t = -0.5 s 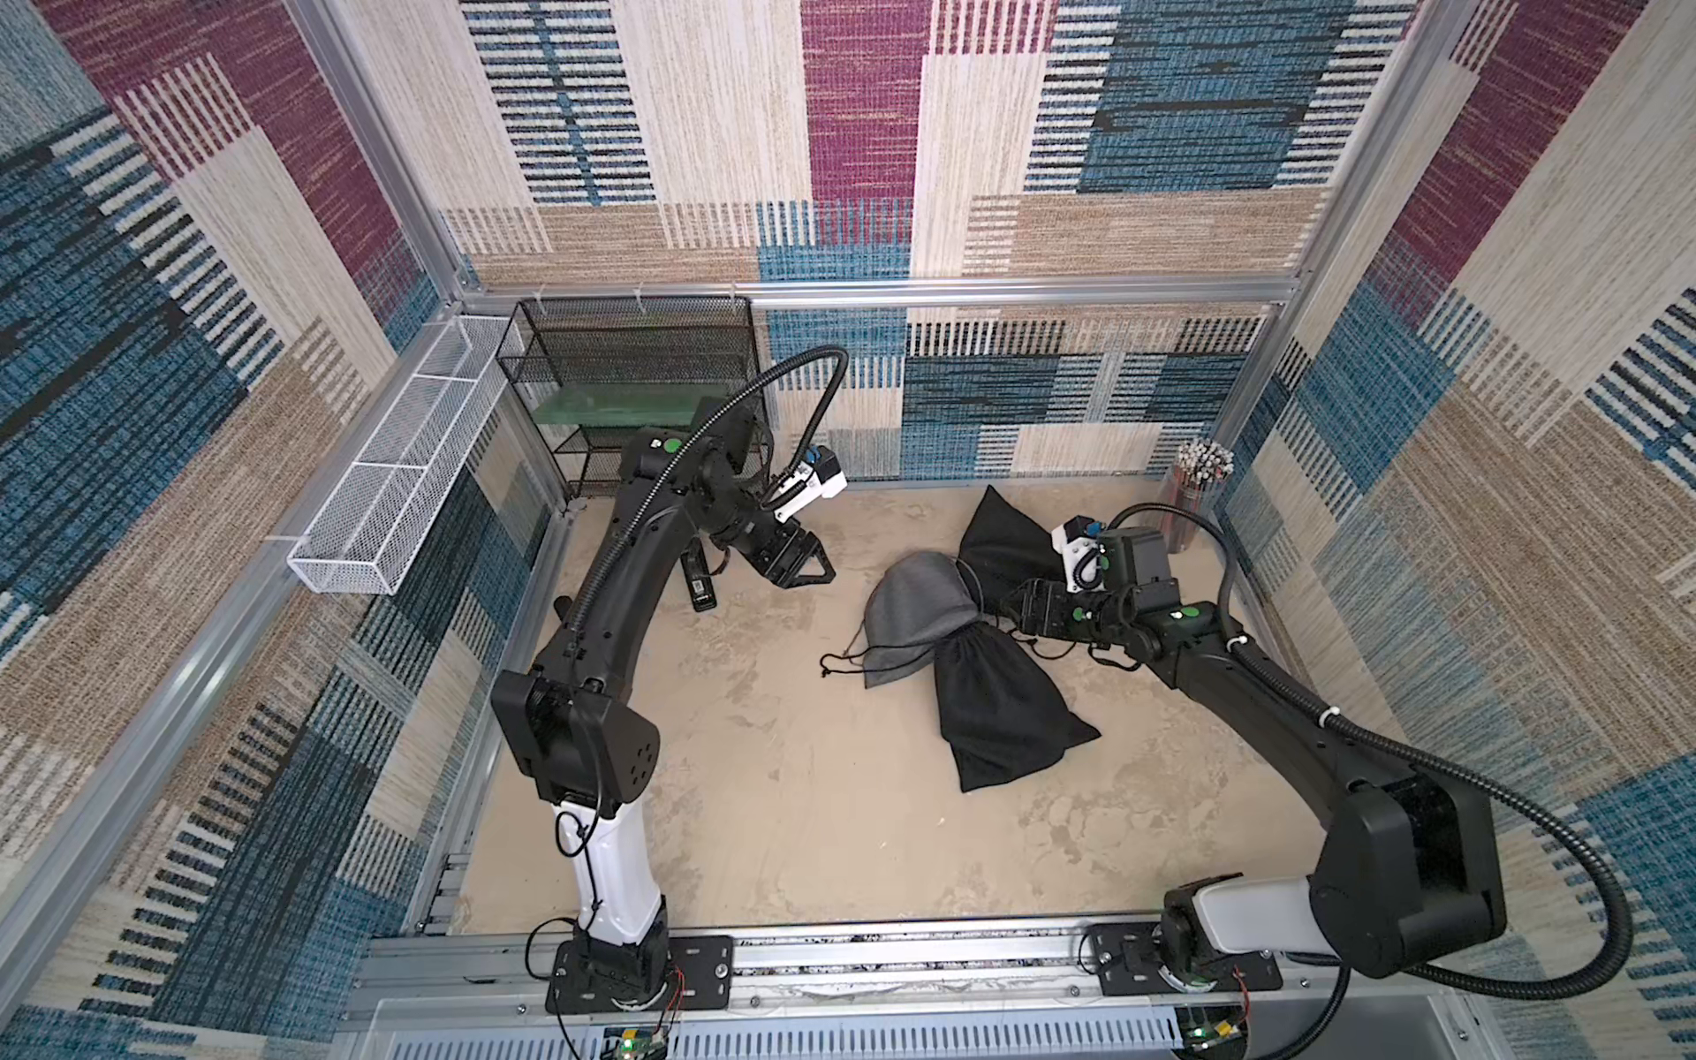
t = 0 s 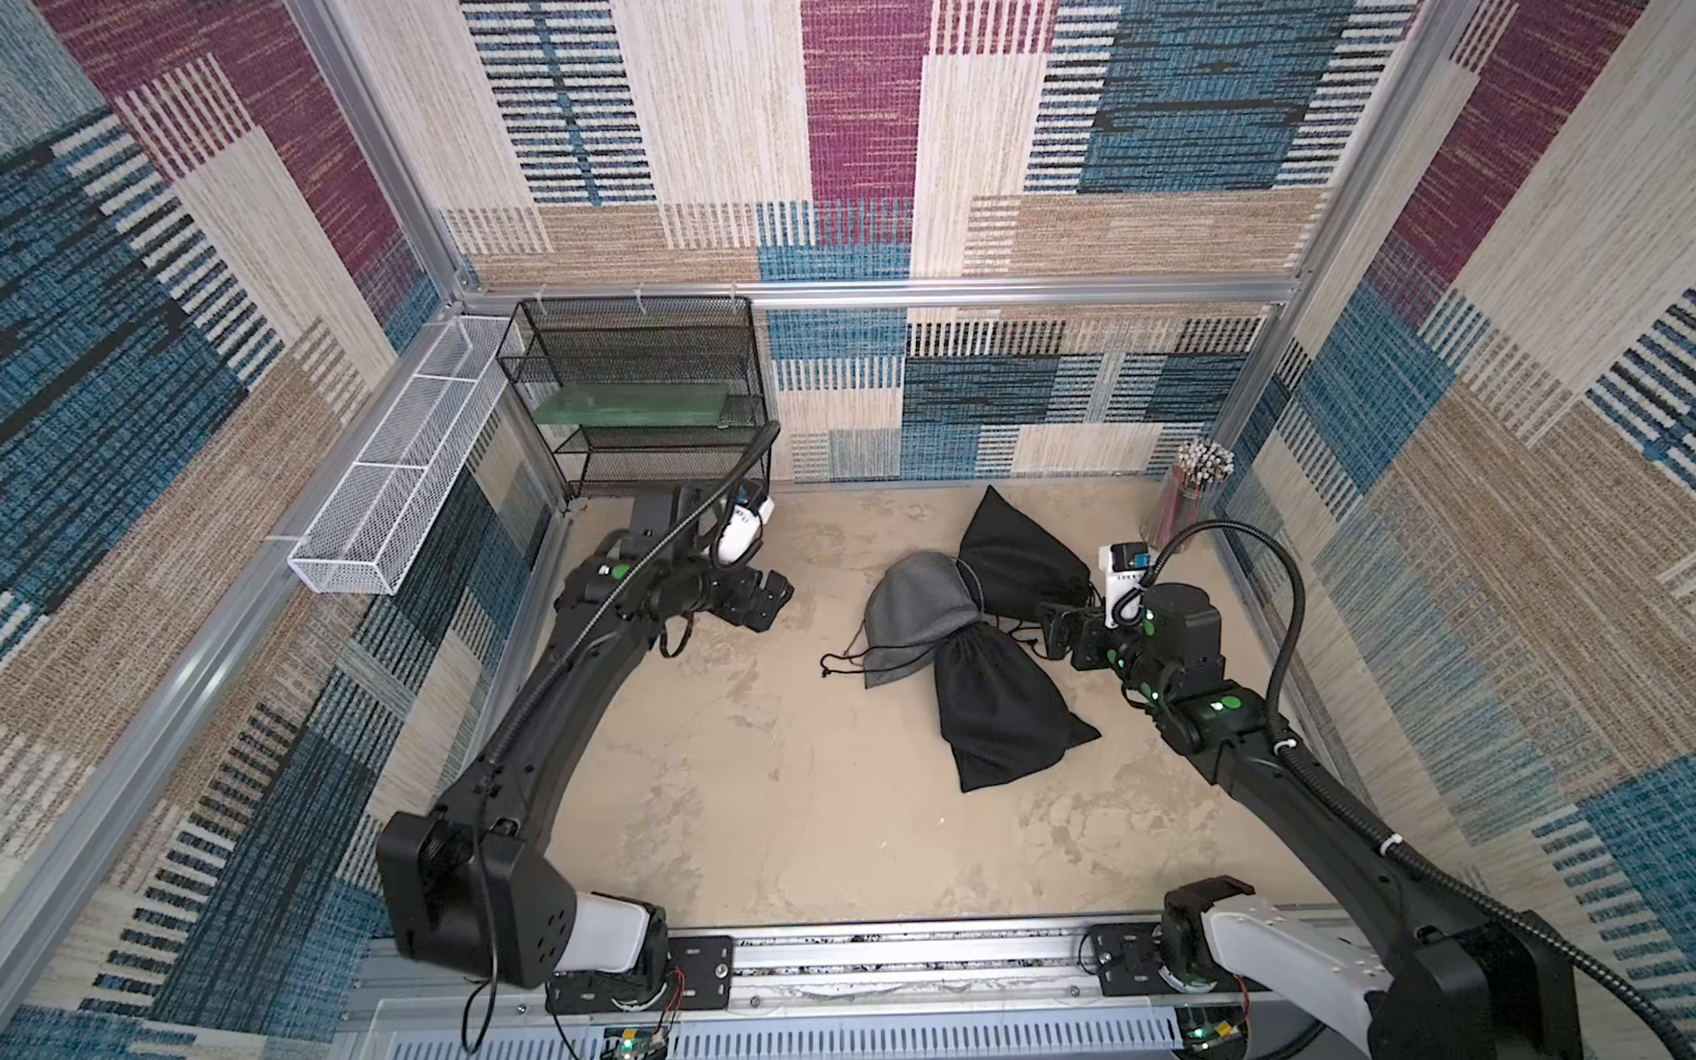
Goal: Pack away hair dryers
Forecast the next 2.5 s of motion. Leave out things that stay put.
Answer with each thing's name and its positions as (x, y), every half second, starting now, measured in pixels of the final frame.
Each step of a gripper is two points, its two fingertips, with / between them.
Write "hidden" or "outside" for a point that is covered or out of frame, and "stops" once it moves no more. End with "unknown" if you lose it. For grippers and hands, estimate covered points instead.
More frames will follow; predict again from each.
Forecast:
robot's left gripper: (730, 565)/(789, 593) (657, 622)/(719, 626) (661, 659)/(722, 666) (649, 634)/(711, 637) (645, 635)/(707, 636) unknown
robot's right gripper: (1041, 606)/(1102, 602) (1123, 623)/(1189, 634) (1152, 633)/(1218, 652) (1105, 620)/(1170, 630) (1114, 606)/(1179, 619) unknown

